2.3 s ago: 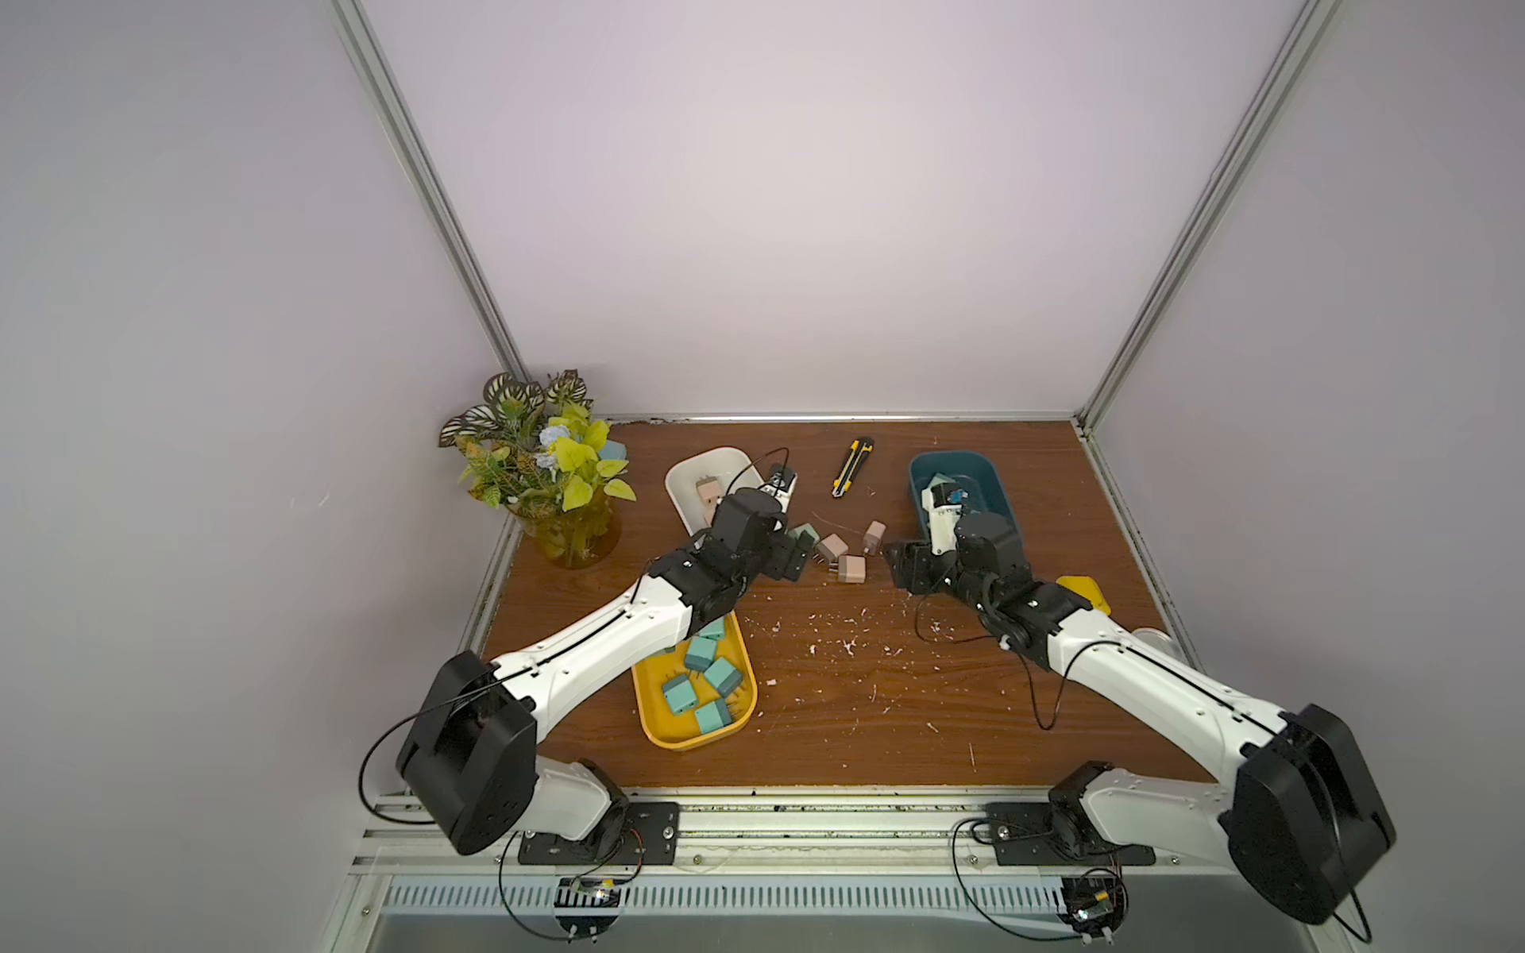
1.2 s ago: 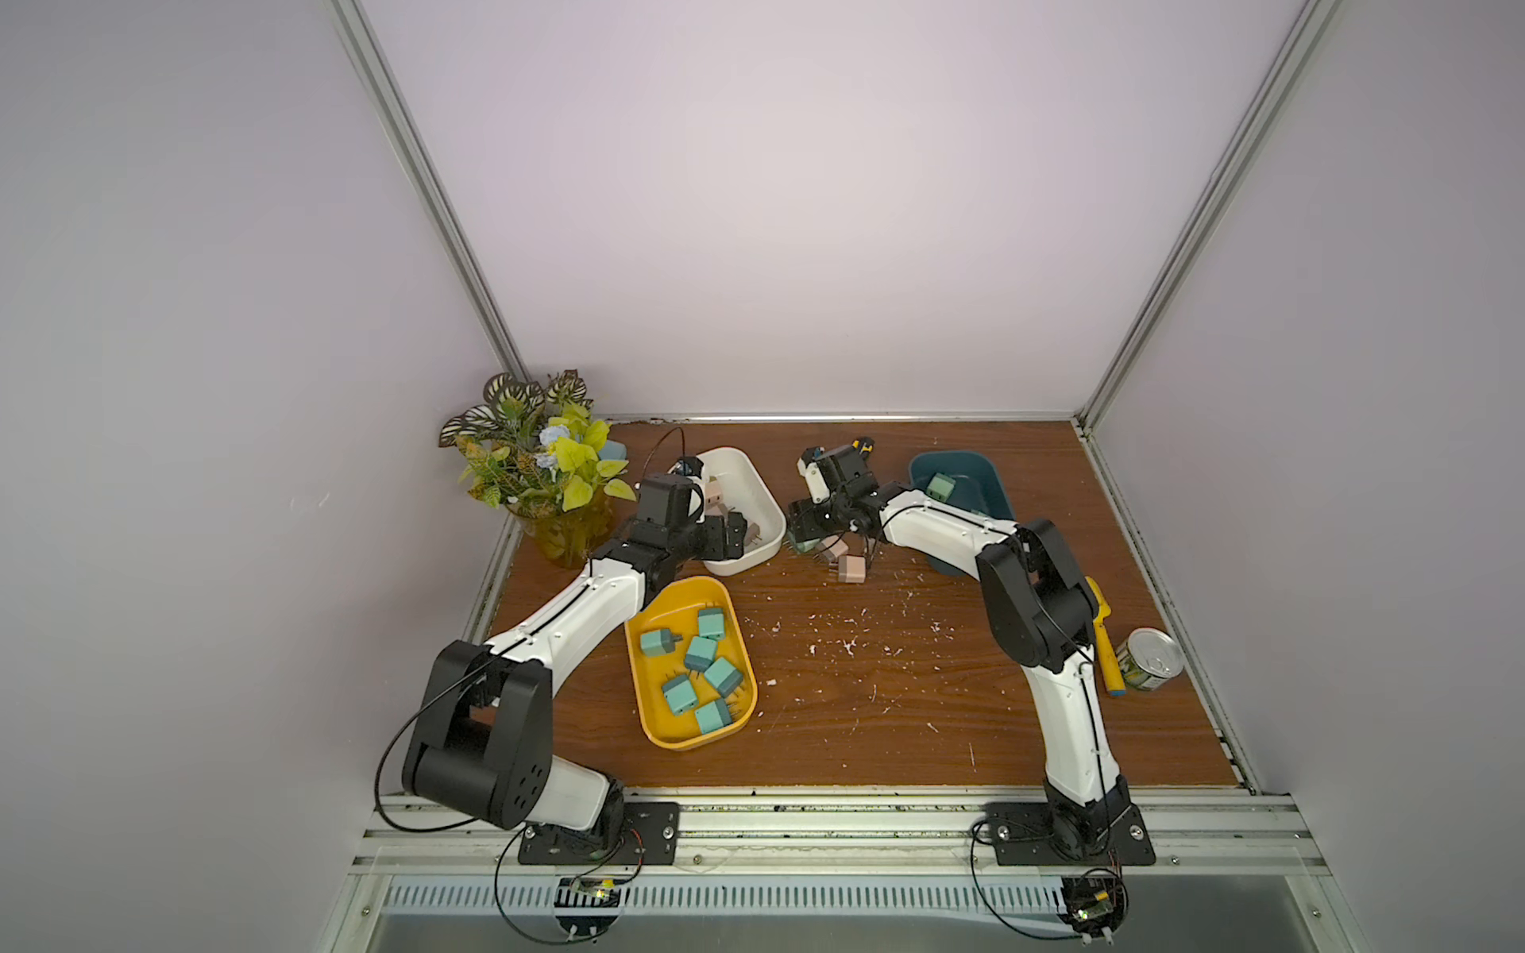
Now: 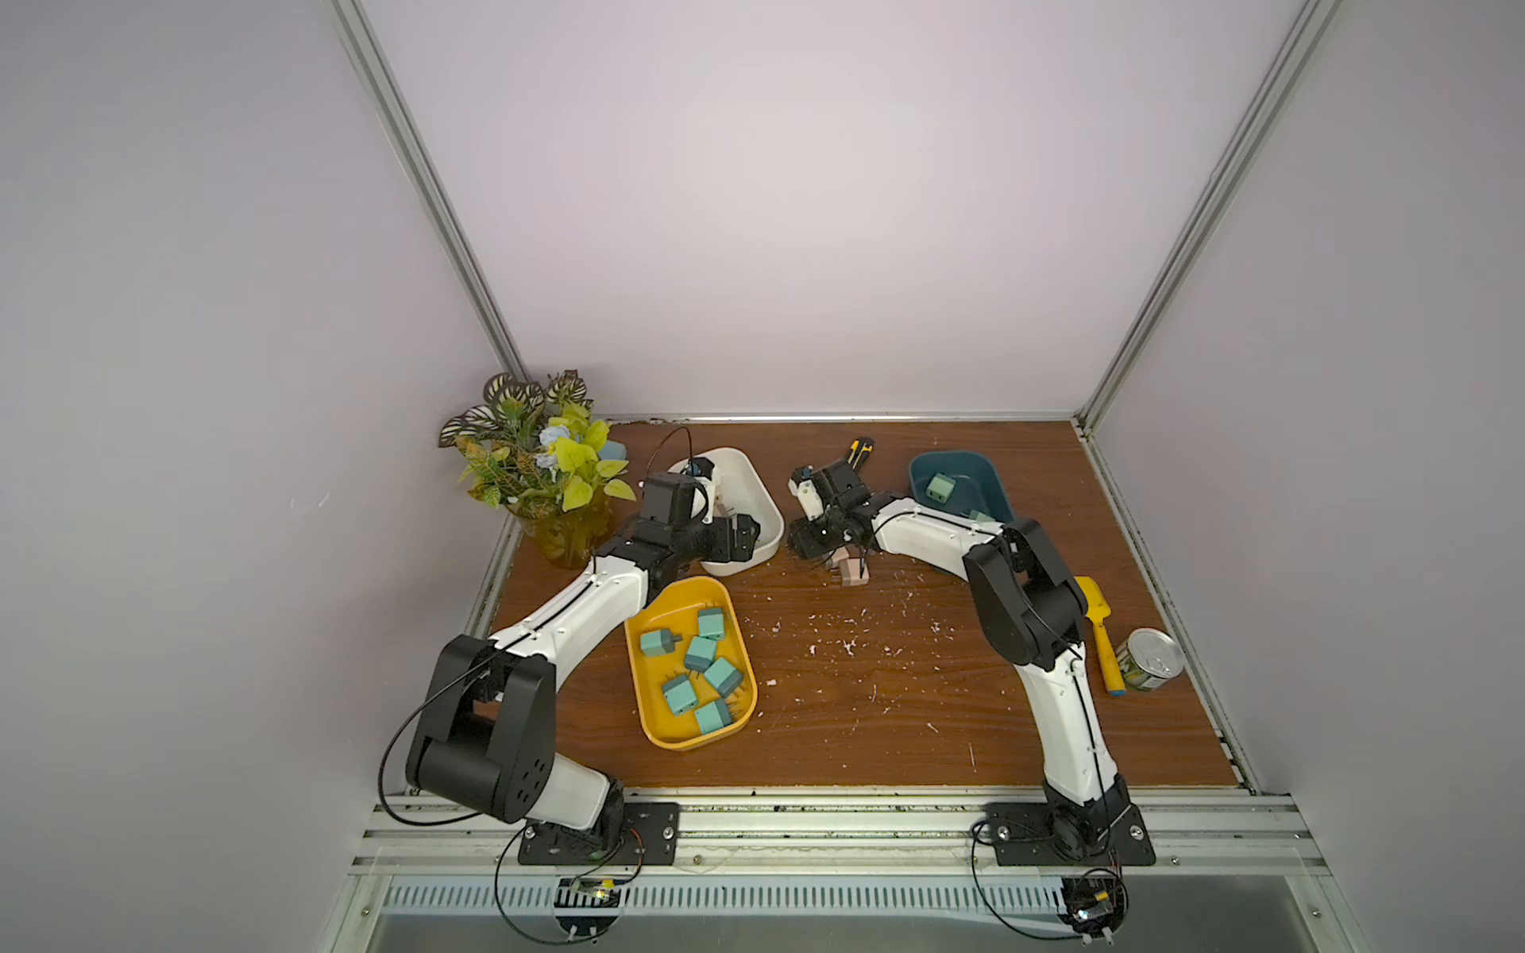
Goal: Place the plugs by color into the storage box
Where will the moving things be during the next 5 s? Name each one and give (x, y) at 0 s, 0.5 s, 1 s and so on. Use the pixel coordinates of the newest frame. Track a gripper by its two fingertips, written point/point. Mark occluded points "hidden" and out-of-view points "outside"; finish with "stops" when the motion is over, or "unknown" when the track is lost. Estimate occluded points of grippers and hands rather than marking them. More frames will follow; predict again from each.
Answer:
left gripper: (758, 519)/(753, 555) (760, 519)/(755, 553) (781, 526)/(774, 561) (835, 529)/(825, 563) (883, 537)/(868, 569) (904, 542)/(889, 572) (916, 525)/(906, 552) (930, 520)/(922, 547) (944, 537)/(932, 565) (949, 561)/(934, 590) (923, 573)/(905, 603)
right gripper: (789, 534)/(798, 555) (796, 534)/(806, 557) (810, 545)/(820, 567) (861, 541)/(868, 564) (906, 539)/(910, 562) (927, 529)/(930, 553) (930, 510)/(932, 535) (934, 512)/(936, 540) (944, 527)/(945, 558) (945, 543)/(945, 577) (942, 559)/(943, 594)

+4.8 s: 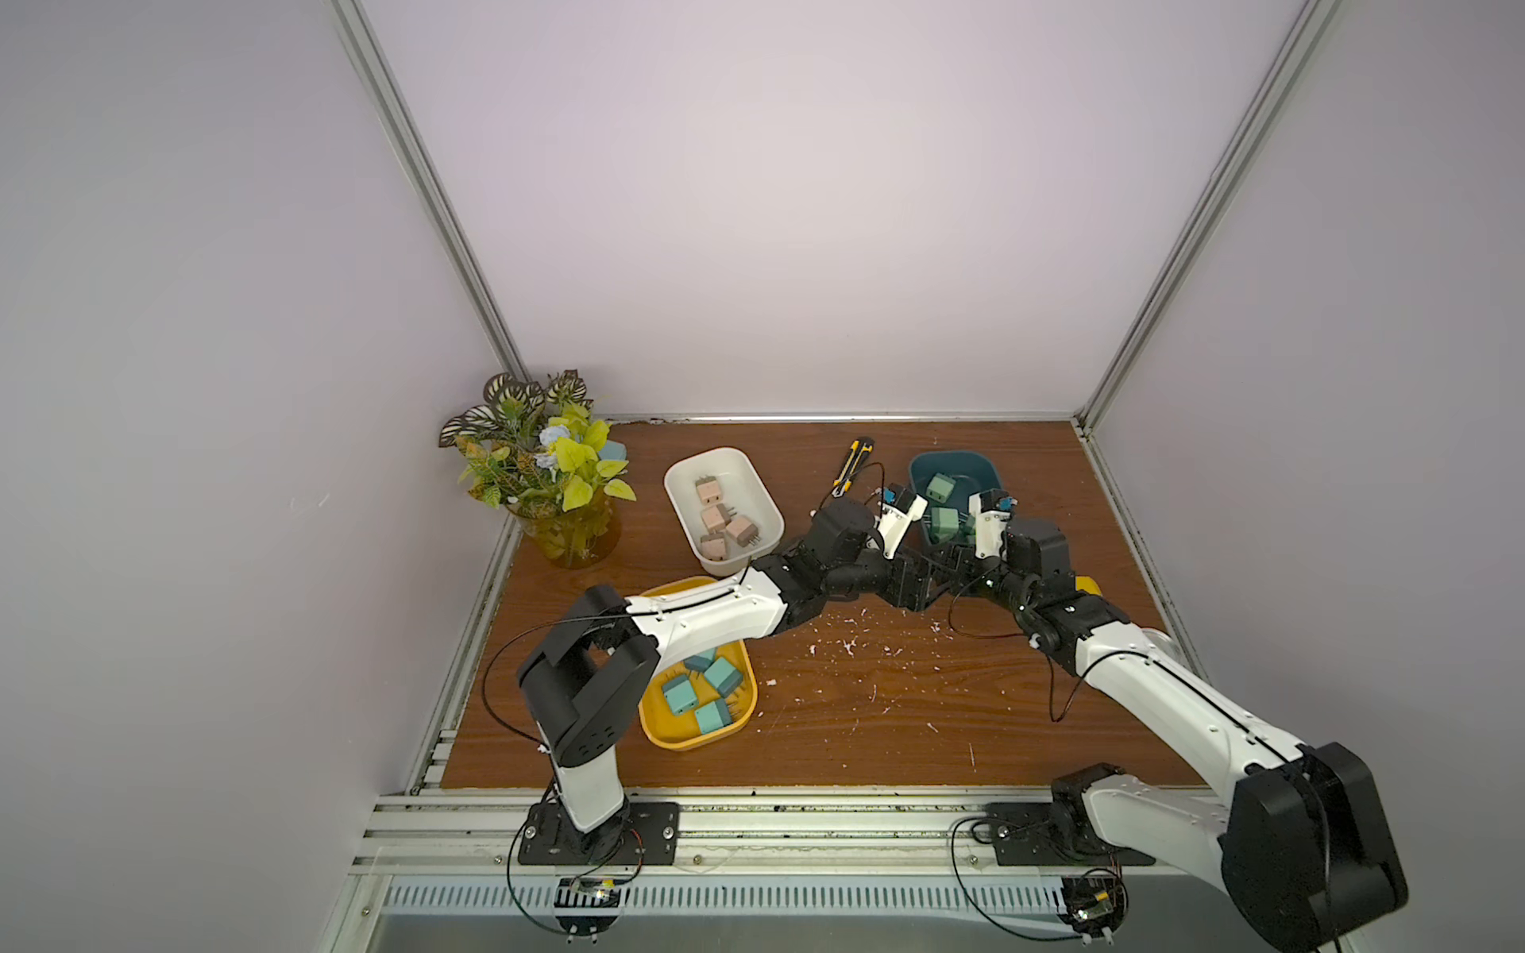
left gripper: (941, 579)/(924, 608) (898, 562)/(878, 593) (897, 552)/(883, 583) (888, 558)/(875, 588) (878, 563)/(868, 592) (872, 567)/(865, 591) (871, 564)/(863, 590) (863, 545)/(854, 571) (805, 506)/(799, 531) (752, 476)/(747, 501) (757, 467)/(752, 494)
right gripper: (939, 558)/(939, 591) (944, 563)/(947, 598) (935, 565)/(940, 601) (929, 566)/(934, 602) (923, 567)/(929, 603) (909, 567)/(920, 603) (899, 567)/(914, 603) (871, 553)/(887, 589) (815, 532)/(830, 566) (759, 521)/(773, 552) (746, 517)/(760, 548)

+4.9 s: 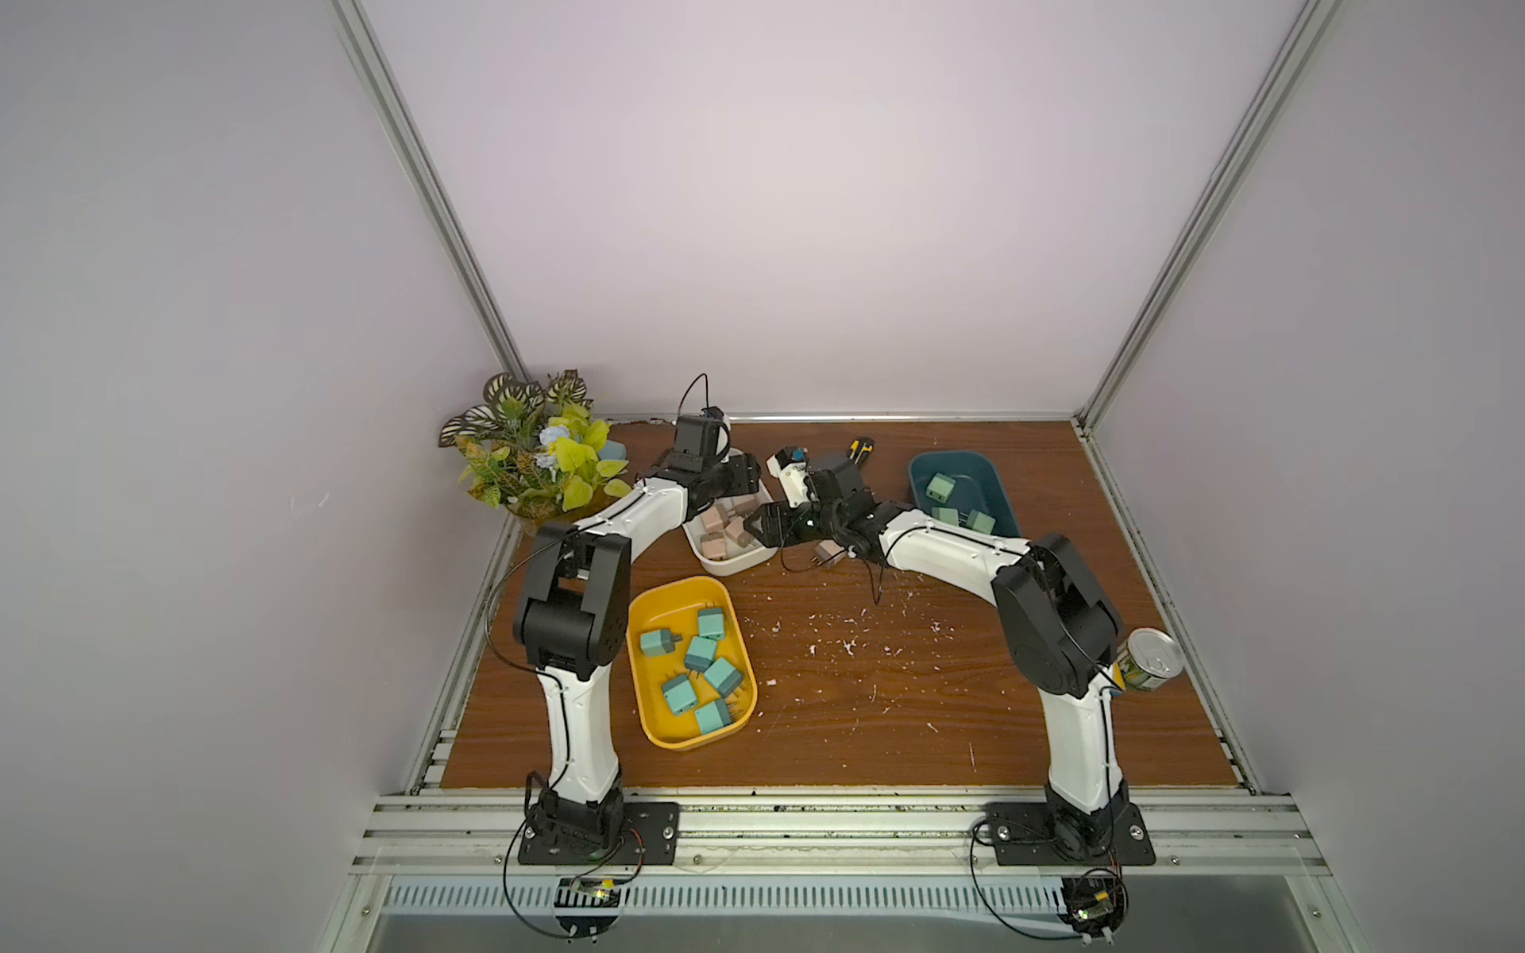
left gripper: (758, 467)/(753, 493) (754, 465)/(749, 495) (759, 463)/(752, 494) (783, 472)/(776, 503) (817, 497)/(806, 526) (840, 514)/(830, 545) (845, 517)/(834, 548) (847, 517)/(835, 547) (848, 517)/(836, 546) (848, 519)/(836, 548) (834, 517)/(823, 548)
right gripper: (746, 517)/(760, 548) (748, 517)/(760, 548) (767, 523)/(779, 556) (799, 526)/(807, 561) (840, 521)/(843, 557) (860, 517)/(862, 551) (859, 527)/(863, 556) (859, 534)/(864, 560) (860, 539)/(864, 563) (855, 544)/(860, 568) (831, 542)/(838, 566)

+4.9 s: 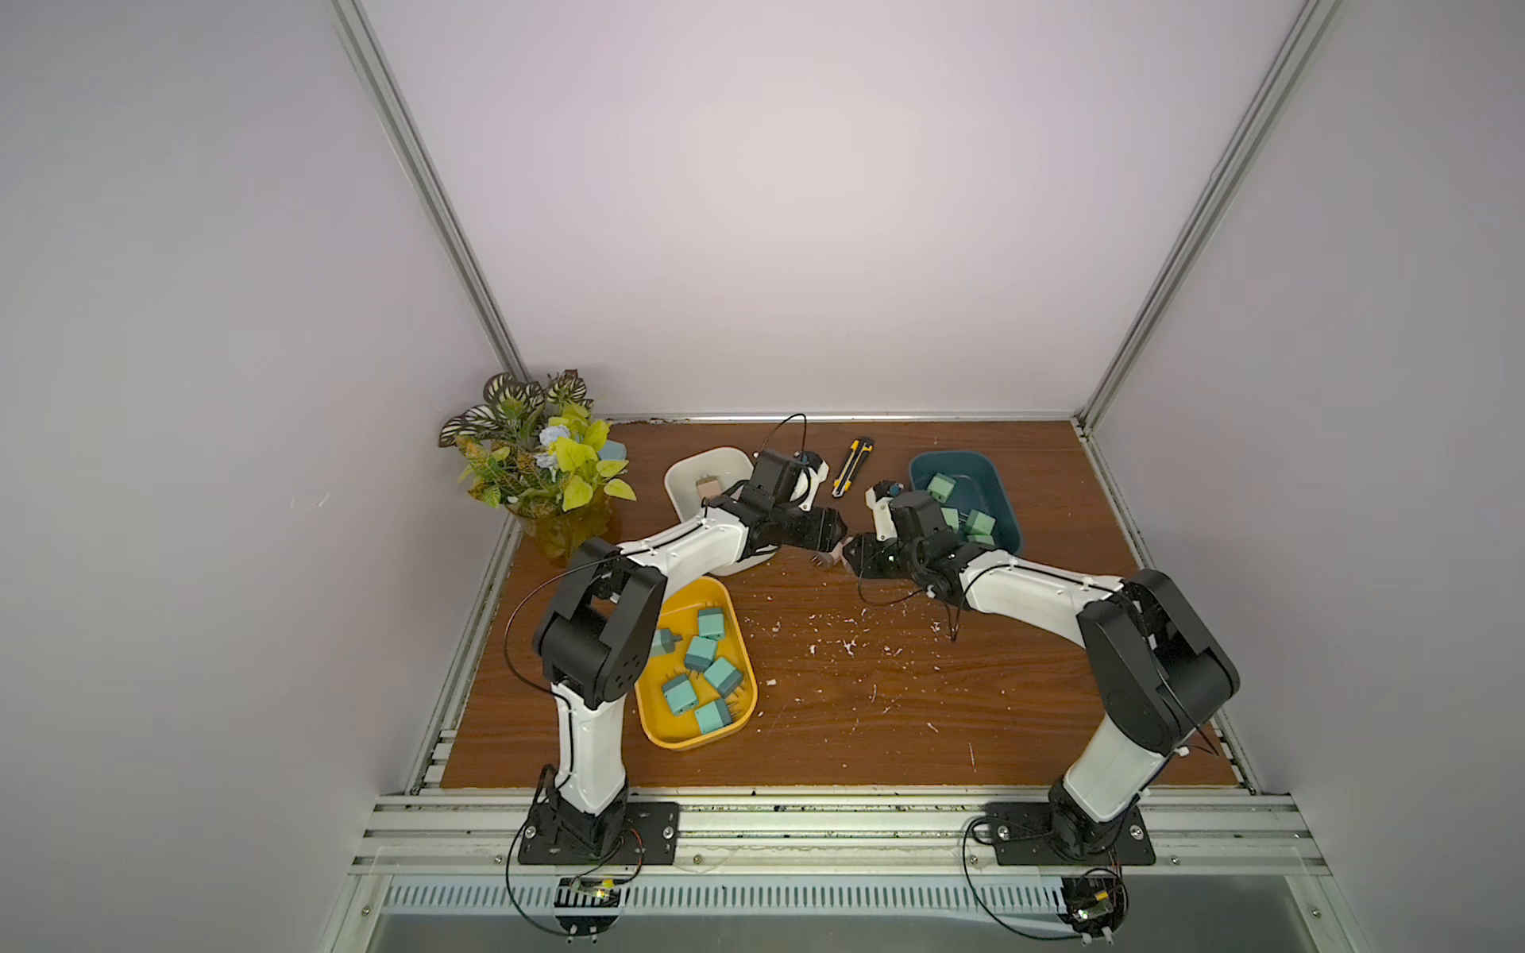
left gripper: (846, 519)/(834, 550) (789, 507)/(781, 538) (731, 496)/(728, 527) (716, 490)/(715, 522) (712, 485)/(711, 518) (712, 484)/(710, 517) (723, 488)/(721, 521) (746, 496)/(742, 530) (789, 510)/(781, 544) (844, 518)/(830, 548) (860, 541)/(843, 567)
right gripper: (843, 548)/(851, 572) (782, 519)/(789, 541) (720, 489)/(727, 511) (704, 485)/(711, 509) (700, 486)/(707, 513) (712, 484)/(720, 515) (735, 499)/(743, 531) (764, 523)/(774, 555) (808, 549)/(819, 580) (858, 552)/(869, 585) (874, 562)/(886, 596)

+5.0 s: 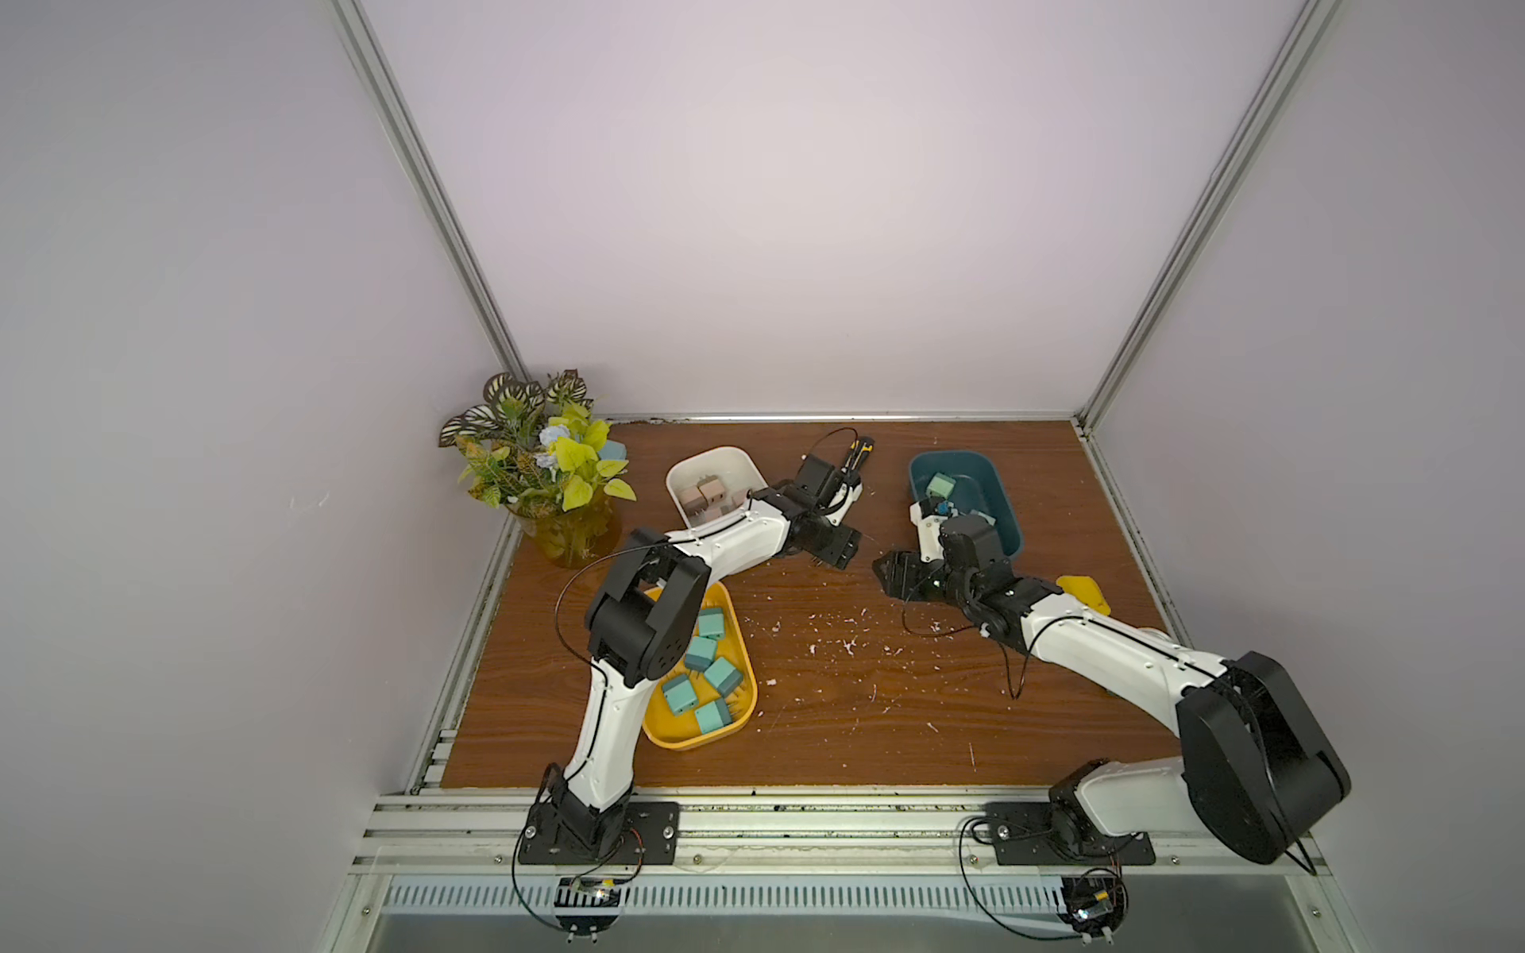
left gripper: (860, 541)/(843, 567) (854, 543)/(839, 567) (848, 546)/(836, 567) (848, 533)/(836, 556) (838, 530)/(826, 554) (804, 517)/(794, 540) (767, 490)/(760, 511) (764, 464)/(759, 486) (758, 460)/(756, 485) (762, 460)/(758, 491) (753, 469)/(750, 502)
right gripper: (874, 562)/(886, 596) (873, 569)/(886, 602) (871, 574)/(886, 607) (867, 568)/(881, 601) (846, 549)/(861, 581) (810, 520)/(823, 552) (774, 496)/(786, 529) (760, 499)/(772, 530) (757, 504)/(769, 535) (758, 516)/(770, 547) (789, 519)/(799, 552)

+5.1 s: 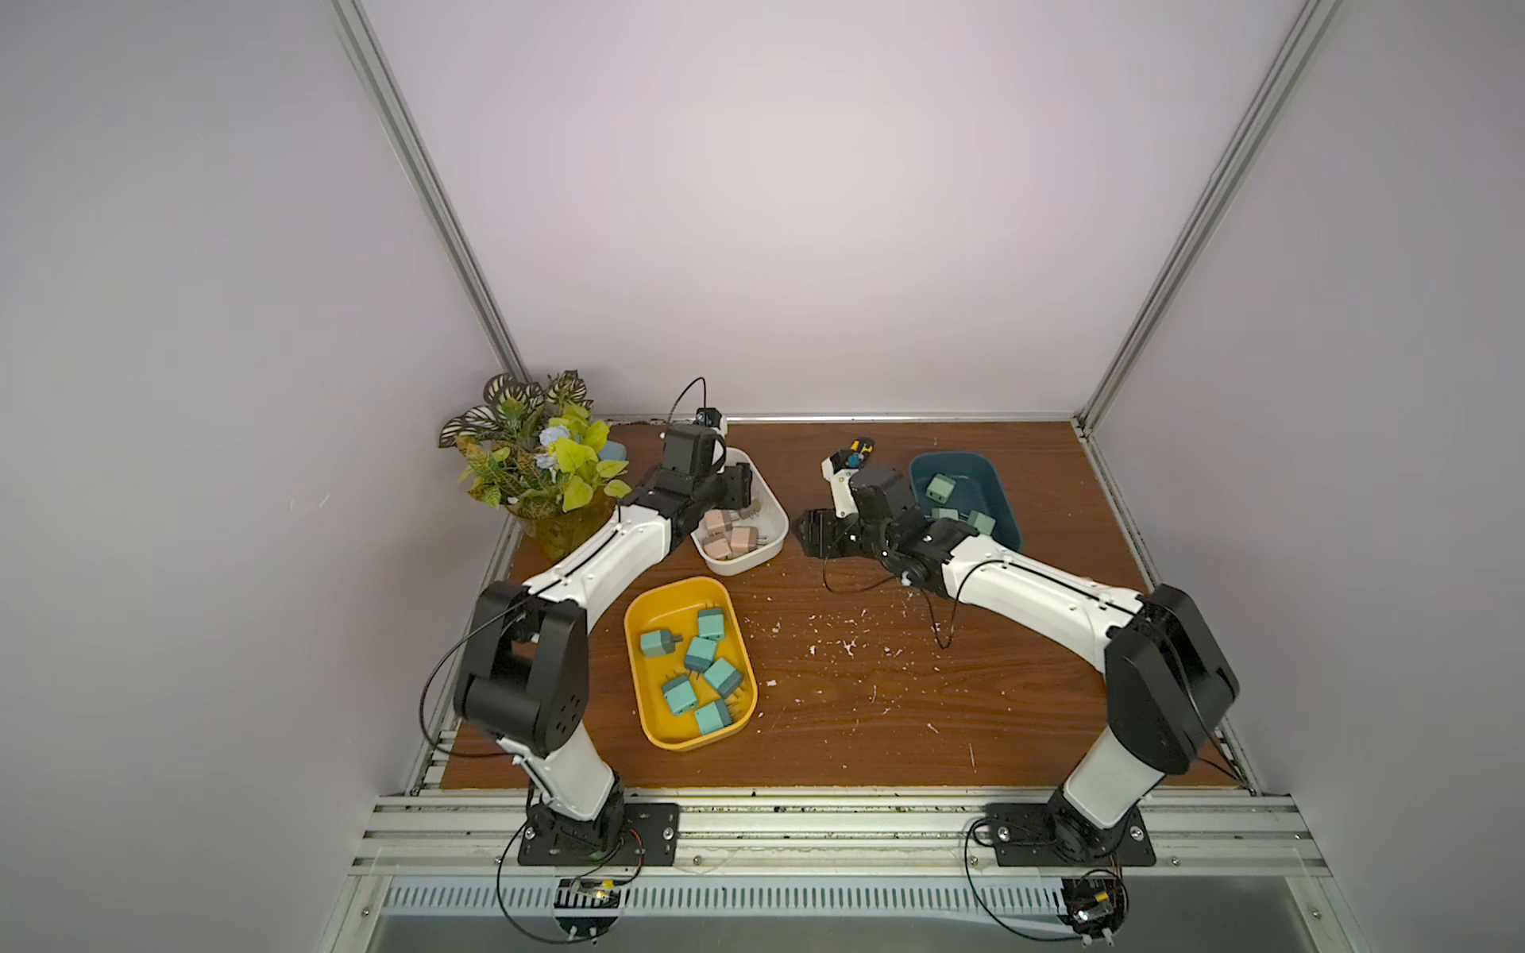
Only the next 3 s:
left gripper: (751, 472)/(748, 505) (717, 522)/(714, 558) (695, 555)/(693, 589) (693, 562)/(689, 596) (683, 566)/(680, 600) (670, 572)/(667, 605) (666, 570)/(665, 603)
right gripper: (796, 519)/(805, 553) (873, 534)/(877, 570) (970, 568)/(973, 606) (993, 584)/(997, 621) (988, 584)/(994, 619) stops

